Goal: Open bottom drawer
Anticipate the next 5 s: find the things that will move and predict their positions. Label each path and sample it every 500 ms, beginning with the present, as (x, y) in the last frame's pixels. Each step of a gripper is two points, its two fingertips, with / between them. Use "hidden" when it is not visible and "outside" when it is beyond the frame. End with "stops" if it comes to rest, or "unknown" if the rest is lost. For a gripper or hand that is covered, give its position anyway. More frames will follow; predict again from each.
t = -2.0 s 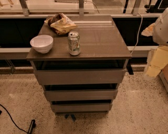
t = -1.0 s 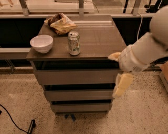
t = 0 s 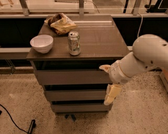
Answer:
robot gripper with yellow fingers: (99, 68)/(106, 104) (98, 75)/(104, 110) (97, 82)/(102, 115) (95, 89)/(101, 120) (93, 95)/(99, 124) (91, 101)/(97, 128) (91, 105)/(96, 131) (92, 106)/(94, 131) (91, 106)/(94, 132) (91, 107)/(94, 132) (90, 107)/(93, 131)

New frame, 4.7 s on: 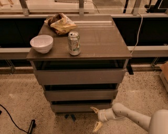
robot gripper with yellow fingers: (91, 107)/(94, 132) (90, 107)/(93, 130) (89, 105)/(92, 128) (89, 103)/(91, 125) (90, 102)/(91, 123) (91, 101)/(92, 122) (92, 100)/(93, 122) (92, 101)/(94, 122) (92, 102)/(93, 120) (91, 102)/(92, 118) (91, 103)/(92, 117)

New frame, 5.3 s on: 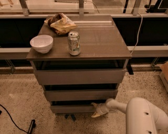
gray bottom drawer: (81, 108) (81, 108) (81, 108) (81, 109) (81, 109) (81, 109) (81, 110) (81, 112) (81, 113) stops
robot gripper with yellow fingers: (91, 103)/(92, 117) (92, 103)/(93, 119) (92, 102)/(94, 121) (92, 102)/(94, 122) (91, 103)/(93, 121) (90, 105)/(91, 116) (89, 108)/(90, 115) (89, 111)/(90, 119) (89, 113)/(91, 125) (89, 107)/(92, 127) (90, 106)/(94, 129)

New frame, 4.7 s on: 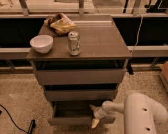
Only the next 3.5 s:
gray bottom drawer: (81, 113) (81, 113) (81, 113) (81, 115) (82, 116) (82, 117) stops
robot gripper with yellow fingers: (90, 105)/(93, 128) (91, 107)/(94, 130) (92, 109)/(96, 132) (92, 114)/(94, 131) (91, 119)/(93, 129) (92, 124)/(93, 130) (92, 124)/(93, 131) (93, 118)/(95, 132)

